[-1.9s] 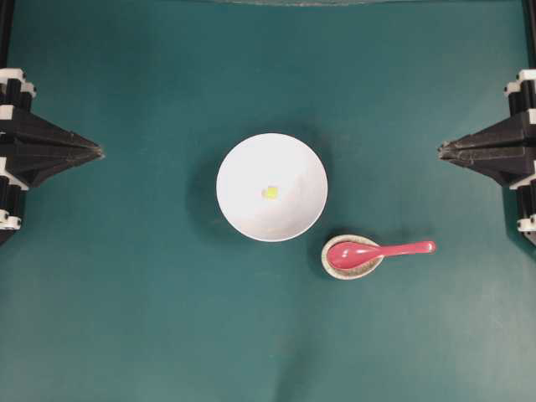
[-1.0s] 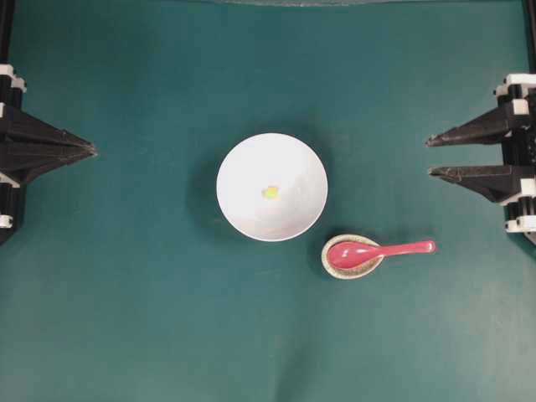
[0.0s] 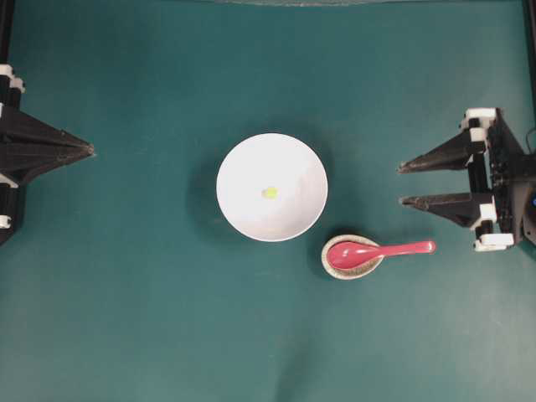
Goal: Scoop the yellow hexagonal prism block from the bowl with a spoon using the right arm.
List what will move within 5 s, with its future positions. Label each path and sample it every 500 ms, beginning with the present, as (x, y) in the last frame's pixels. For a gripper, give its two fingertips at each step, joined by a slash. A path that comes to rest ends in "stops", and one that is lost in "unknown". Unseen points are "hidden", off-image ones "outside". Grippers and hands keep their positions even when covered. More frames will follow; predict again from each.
red spoon: (375, 253) (375, 253) (375, 253) (375, 253) (375, 253) (375, 253) (375, 253) (375, 252) (372, 245) (366, 228) (360, 210)
robot's right gripper: (413, 213)/(407, 158) (411, 234)/(404, 182) (403, 260)/(396, 210) (398, 269)/(394, 223) (403, 271)/(398, 226) (403, 271)/(398, 227) (401, 269)/(397, 230) (401, 266)/(398, 234) (401, 264)/(397, 236) (400, 256)/(397, 226) (388, 224)/(387, 193)

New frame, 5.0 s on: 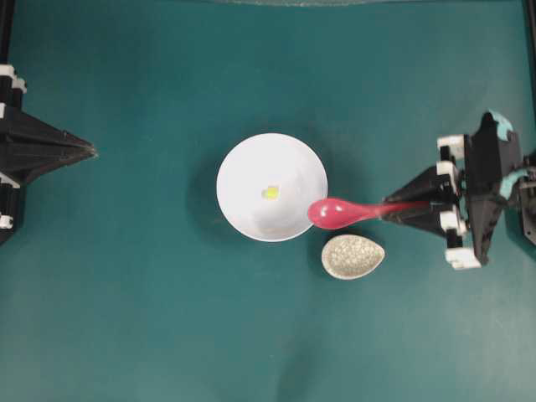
red spoon: (361, 211) (348, 175) (327, 167) (320, 174) (313, 181) (306, 188) (293, 187) (278, 182) (268, 177) (275, 175) (288, 174)
yellow hexagonal block: (271, 193) (271, 193) (271, 193) (271, 193) (271, 193) (271, 193) (259, 189) (243, 184) (236, 179) (245, 177) (258, 175)
robot's right gripper: (389, 225)/(387, 194) (376, 186)/(378, 156) (353, 173)/(355, 144) (333, 177)/(336, 149) (331, 184)/(334, 157) (322, 193)/(325, 166) (307, 189)/(310, 163) (290, 183)/(294, 156) (278, 179)/(283, 152) (291, 181)/(297, 153) (308, 184)/(313, 156)

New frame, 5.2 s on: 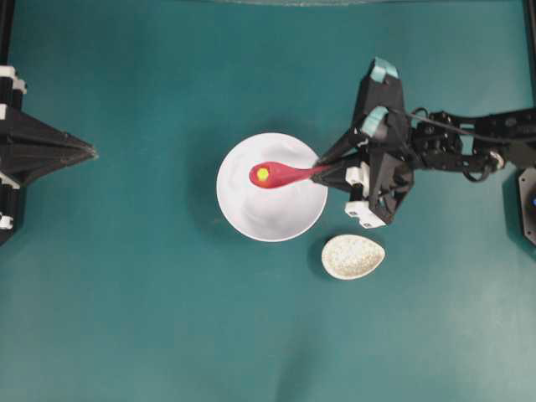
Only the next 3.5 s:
red spoon: (293, 173) (293, 167) (293, 160) (295, 154) (298, 148) stops
yellow hexagonal block: (263, 174) (264, 166) (265, 159) (267, 152) (271, 148) stops
robot's right gripper: (313, 185)/(319, 158) (314, 191)/(320, 163) (317, 178)/(323, 149) (330, 171)/(335, 140) (332, 164)/(335, 131) stops

